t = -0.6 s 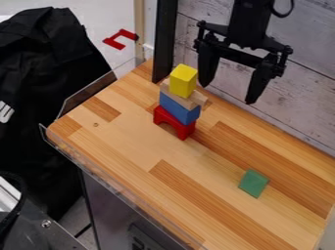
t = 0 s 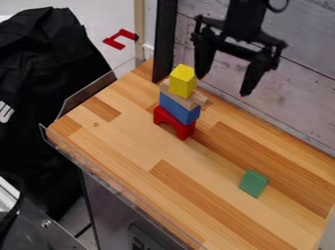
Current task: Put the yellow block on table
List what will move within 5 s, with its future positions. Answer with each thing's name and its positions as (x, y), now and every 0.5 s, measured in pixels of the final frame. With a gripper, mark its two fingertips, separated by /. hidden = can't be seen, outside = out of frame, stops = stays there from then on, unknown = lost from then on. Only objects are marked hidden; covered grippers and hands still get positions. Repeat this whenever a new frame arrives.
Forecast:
yellow block: (183, 81) (183, 81) (183, 81) (183, 81) (183, 81) (183, 81) (181, 79) (206, 92) (231, 104) (248, 116) (256, 124)
black robot gripper: (199, 78)/(243, 95) (184, 71)/(227, 88) (168, 64)/(210, 80) (157, 61)/(197, 76) (159, 72)/(197, 86) (161, 78)/(193, 91) (163, 79)/(188, 87) (188, 91)/(214, 101) (213, 103)/(239, 115) (231, 114)/(256, 128) (240, 122)/(264, 136)

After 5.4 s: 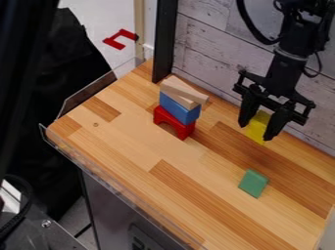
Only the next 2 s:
yellow block: (260, 127) (257, 139) (253, 149) stops
black robot gripper: (242, 126)/(266, 140) (240, 138)/(265, 152) (233, 146)/(260, 162) (236, 112)/(278, 129) (237, 83)/(282, 100)

